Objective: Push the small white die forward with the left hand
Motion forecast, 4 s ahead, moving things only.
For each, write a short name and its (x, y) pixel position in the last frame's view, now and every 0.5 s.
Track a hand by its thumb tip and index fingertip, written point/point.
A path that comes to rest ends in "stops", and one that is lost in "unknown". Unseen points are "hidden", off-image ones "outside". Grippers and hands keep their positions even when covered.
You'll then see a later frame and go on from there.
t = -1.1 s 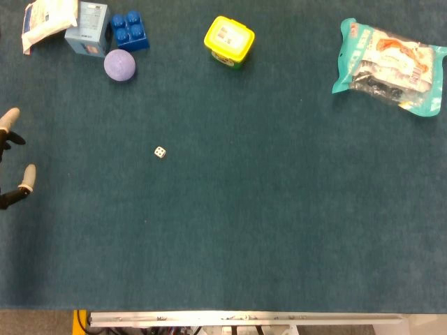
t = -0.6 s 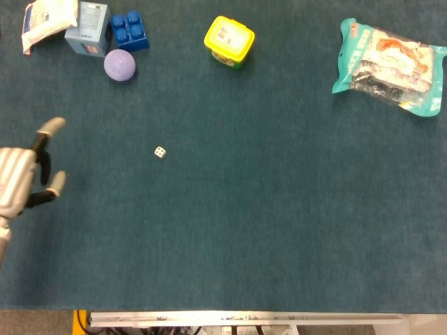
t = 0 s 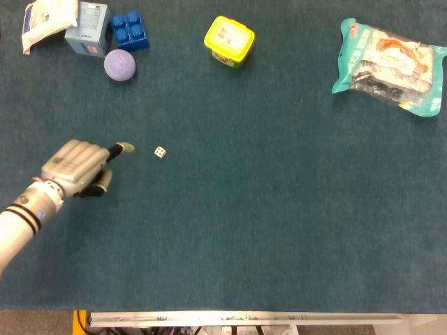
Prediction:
small white die: (160, 152) (160, 152) (165, 146) (168, 140) (168, 138) (165, 133) (162, 127) stops
left robot hand: (110, 171)/(133, 149) (128, 175)/(151, 156) (140, 170)/(164, 151) (145, 166)/(169, 146) (148, 165)/(170, 146) (149, 155)/(171, 135) (136, 145)/(155, 115) (86, 153)/(88, 103) (38, 165)/(19, 105)

